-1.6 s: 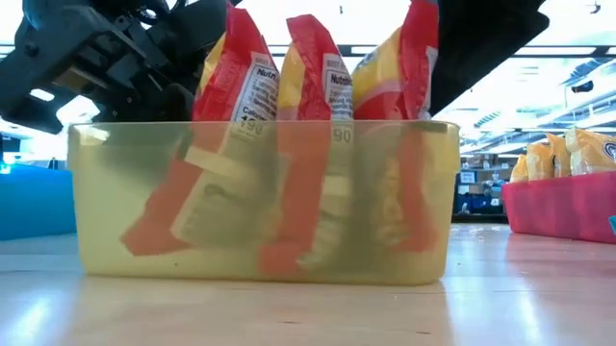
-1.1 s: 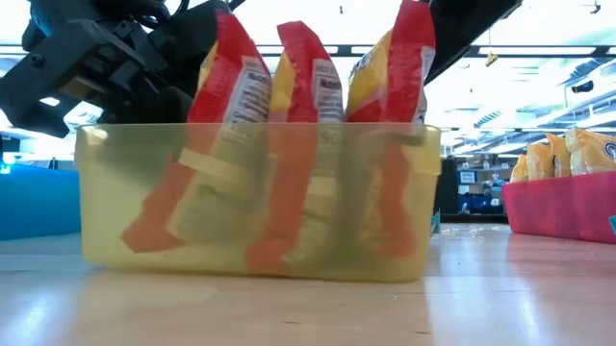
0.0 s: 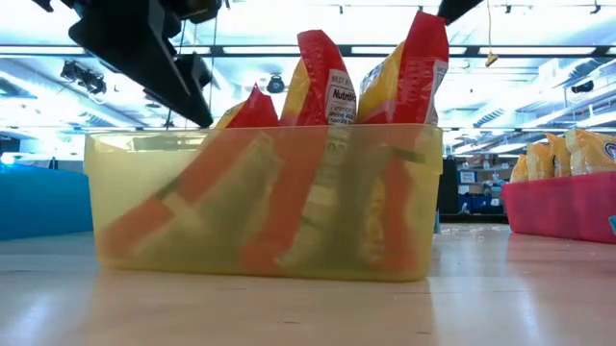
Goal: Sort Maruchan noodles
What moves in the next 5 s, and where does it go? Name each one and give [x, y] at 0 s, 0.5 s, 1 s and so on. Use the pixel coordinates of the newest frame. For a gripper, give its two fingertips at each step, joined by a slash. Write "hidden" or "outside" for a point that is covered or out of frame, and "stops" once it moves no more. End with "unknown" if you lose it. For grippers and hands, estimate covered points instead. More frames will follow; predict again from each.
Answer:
translucent yellow plastic bin: [264, 203] [262, 202] [261, 202] [236, 202] [212, 202] [187, 202] [162, 201] [160, 201] [192, 200] [202, 202] [229, 201]
red and yellow ramen packet: [202, 188] [202, 188] [202, 187] [178, 189] [155, 191] [130, 192] [110, 188] [122, 176] [166, 159] [166, 165] [191, 175]
red and yellow ramen packet: [308, 156] [307, 156] [305, 157] [275, 159] [244, 162] [216, 164] [200, 163] [218, 145] [267, 106] [250, 159] [281, 159]
red and yellow ramen packet: [398, 146] [396, 148] [394, 149] [359, 152] [325, 155] [295, 157] [279, 157] [300, 137] [360, 93] [337, 152] [360, 154]
left gripper: [205, 128]/[213, 121] [195, 163]/[210, 158] [186, 199]/[207, 194] [181, 197]/[202, 193] [176, 195]/[197, 191] [165, 196]/[186, 192] [143, 205]/[166, 201] [141, 215]/[165, 211] [168, 215]/[193, 210] [164, 203]/[187, 197] [178, 204]/[202, 198]
right gripper: [442, 28]/[436, 19] [440, 114]/[431, 116] [438, 200]/[426, 212] [408, 217]/[396, 219] [377, 233]/[366, 226] [346, 236]/[337, 224] [323, 221]/[315, 210] [333, 221]/[324, 209] [376, 236]/[368, 223] [366, 196]/[359, 185] [337, 72]/[329, 58]

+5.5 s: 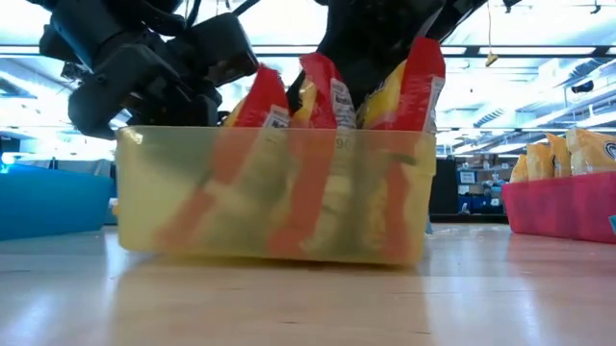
translucent yellow plastic bin: [276, 194] [291, 197] [306, 199] [300, 201] [281, 203] [272, 203] [282, 203] [292, 203] [305, 203] [311, 203] [311, 203]
red and yellow ramen packet: [234, 169] [247, 168] [260, 166] [253, 160] [234, 153] [222, 160] [233, 165] [244, 170] [254, 178] [261, 181] [261, 181]
red and yellow ramen packet: [318, 159] [332, 161] [347, 163] [337, 162] [314, 160] [307, 161] [316, 162] [326, 164] [339, 166] [346, 165] [346, 165]
red and yellow ramen packet: [398, 155] [411, 156] [425, 158] [417, 156] [398, 152] [390, 152] [396, 155] [404, 157] [414, 158] [420, 159] [420, 159]
left gripper: [217, 206]/[240, 200] [223, 203]/[245, 198] [229, 201]/[250, 195] [223, 202]/[246, 196] [209, 205]/[233, 199] [195, 205]/[219, 199] [210, 202]/[233, 196] [222, 198]/[244, 192] [213, 168]/[232, 164] [179, 151]/[200, 147] [147, 190]/[185, 186]
right gripper: [298, 120]/[287, 99] [304, 120]/[293, 99] [310, 119]/[299, 98] [302, 117]/[290, 96] [286, 110]/[273, 91] [276, 99]/[265, 85] [250, 121]/[241, 109] [242, 139]/[234, 128] [276, 133]/[267, 124] [298, 85]/[290, 75] [344, 27]/[338, 15]

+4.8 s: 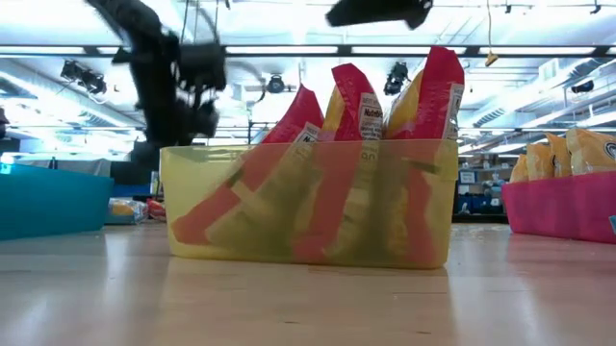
translucent yellow plastic bin: [311, 203] [311, 203] [311, 203] [311, 203] [311, 203] [311, 203] [311, 203] [310, 203] [306, 203] [302, 203] [295, 203]
red and yellow ramen packet: [261, 181] [261, 181] [261, 181] [261, 181] [261, 181] [261, 181] [260, 182] [257, 187] [251, 190] [248, 189] [245, 187]
red and yellow ramen packet: [346, 165] [346, 165] [346, 165] [346, 165] [346, 165] [346, 165] [346, 165] [342, 166] [331, 168] stops
red and yellow ramen packet: [420, 159] [420, 159] [420, 159] [420, 159] [420, 159] [420, 159] [420, 159] [416, 159] [405, 160] stops
red and yellow ramen packet: [177, 210] [177, 210] [177, 210] [189, 197] [205, 145] [204, 63] [218, 60] [234, 98] [219, 117] [211, 99] [208, 108]
left gripper: [154, 183]/[185, 177] [138, 200]/[186, 199] [157, 215]/[183, 211] [177, 181]/[190, 178] [196, 118]/[205, 116] [197, 20]/[207, 18] [213, 12]/[223, 10] [224, 52]/[235, 50] [209, 70]/[220, 67] [205, 49]/[216, 45] [207, 62]/[218, 58]
right gripper: [332, 27]/[325, 15] [362, 26]/[356, 15] [364, 34]/[357, 23] [363, 37]/[356, 27] [378, 53]/[372, 45] [425, 92]/[411, 80] [450, 84]/[430, 69] [476, 65]/[443, 63] [490, 65]/[448, 79] [445, 72]/[411, 77] [314, 68]/[306, 63]

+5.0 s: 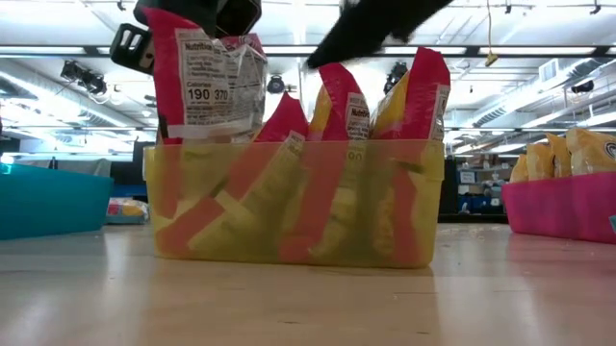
translucent yellow plastic bin: [295, 203] [300, 201] [302, 202] [307, 203] [309, 203] [304, 203] [296, 203] [287, 203] [281, 203] stops
red and yellow ramen packet: [245, 187] [256, 187] [251, 186] [247, 186] [249, 186] [242, 187] [230, 188] [218, 189] [212, 190] [213, 191] [218, 192]
red and yellow ramen packet: [330, 165] [365, 162] [361, 161] [352, 161] [352, 161] [338, 161] [317, 161] [295, 161] [280, 165] [272, 169] [270, 170]
red and yellow ramen packet: [405, 160] [444, 157] [443, 155] [436, 153] [437, 153] [424, 152] [403, 150] [383, 149] [359, 153] [343, 159] [340, 160]
red and yellow ramen packet: [208, 108] [176, 73] [186, 68] [209, 90] [206, 82] [200, 81] [200, 101] [200, 122] [202, 141] [204, 155] [205, 163]
left gripper: [207, 62]/[218, 58] [188, 43]/[199, 39] [191, 41]/[202, 37] [210, 64]/[221, 60] [209, 46]/[221, 42] [204, 39]/[215, 35] [204, 61]/[215, 57] [203, 83]/[215, 80] [202, 101]/[215, 98] [204, 106]/[218, 98] [212, 98]/[228, 75]
right gripper: [314, 68]/[306, 63] [278, 115]/[266, 105] [268, 134]/[256, 122] [291, 108]/[281, 96] [287, 103]/[275, 91] [278, 109]/[265, 96] [283, 104]/[271, 90] [289, 100]/[276, 85] [287, 110]/[274, 95] [279, 120]/[266, 106] [271, 116]/[258, 102]

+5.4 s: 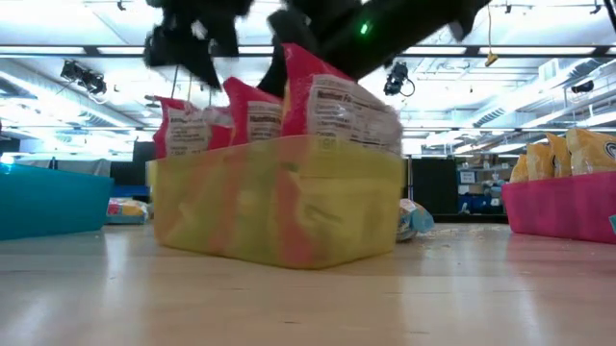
translucent yellow plastic bin: [276, 203] [254, 203] [261, 203] [259, 203] [250, 203] [243, 203] [241, 202] stops
red and yellow ramen packet: [221, 192] [224, 192] [234, 192] [232, 192] [224, 192] [217, 192] [211, 192] [206, 191] [202, 190] stops
red and yellow ramen packet: [269, 171] [246, 177] [250, 178] [248, 180] [240, 180] [233, 180] [227, 178] [221, 175] stops
red and yellow ramen packet: [337, 161] [292, 168] [293, 169] [291, 170] [279, 171] [270, 171] [266, 168] [262, 166] [262, 163] [266, 161] [269, 159]
red and yellow ramen packet: [205, 169] [208, 180] [216, 180] [218, 179] [210, 178] [203, 178] [199, 177] [194, 176] [191, 175] [190, 172] [190, 170]
left gripper: [218, 91]/[236, 58] [218, 50]/[225, 42] [230, 112]/[249, 102] [218, 137]/[253, 135] [208, 139]/[243, 135] [201, 136]/[234, 131] [197, 128]/[226, 122] [193, 119]/[218, 114] [190, 116]/[213, 111] [188, 121]/[211, 116] [180, 117]/[201, 112]
right gripper: [264, 112]/[251, 98] [285, 135]/[272, 123] [298, 78]/[277, 64] [311, 66]/[294, 47] [311, 69]/[294, 51] [313, 69]/[296, 52] [318, 67]/[302, 48] [322, 65]/[307, 44] stops

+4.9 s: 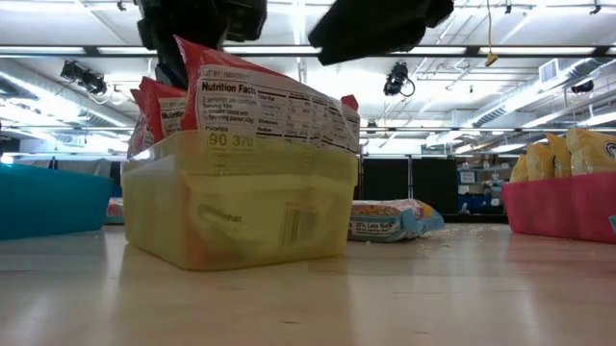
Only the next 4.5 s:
translucent yellow plastic bin: [239, 201] [239, 201] [227, 202] [258, 203] [262, 203] [252, 203] [247, 204] [259, 203] [285, 201] [321, 199]
red and yellow ramen packet: [202, 186] [202, 186] [179, 184] [226, 185] [243, 186] [232, 186] [225, 185] [236, 184] [240, 178] [238, 169]
red and yellow ramen packet: [221, 171] [221, 171] [211, 173] [269, 177] [294, 179] [283, 179] [278, 179] [292, 177] [316, 161] [348, 135]
red and yellow ramen packet: [269, 159] [269, 159] [271, 166] [322, 172] [341, 176] [333, 176] [329, 176] [345, 174] [405, 153] [495, 119]
red and yellow ramen packet: [190, 170] [190, 170] [159, 176] [201, 176] [213, 176] [202, 176] [196, 175] [206, 173] [194, 159] [167, 138]
light blue less-sodium ramen packet: [375, 221] [375, 221] [375, 221] [389, 220] [399, 219] [399, 219] [399, 219] [399, 219] hidden hidden
left gripper: [186, 125]/[210, 120] [158, 85]/[165, 80] [126, 171]/[145, 169] [164, 175]/[180, 172] [174, 179]/[189, 175] [169, 171]/[180, 166] [164, 169]/[174, 164] [160, 193]/[176, 189] [144, 201]/[166, 196] [120, 198]/[147, 192]
right gripper: [321, 64]/[309, 41] [322, 59]/[313, 45] [302, 161]/[292, 150] [386, 161]/[373, 150] [475, 173]/[456, 163] [459, 117]/[446, 109] [434, 86]/[426, 78] [376, 148]/[365, 139] [369, 177]/[354, 167] [394, 183]/[376, 173]

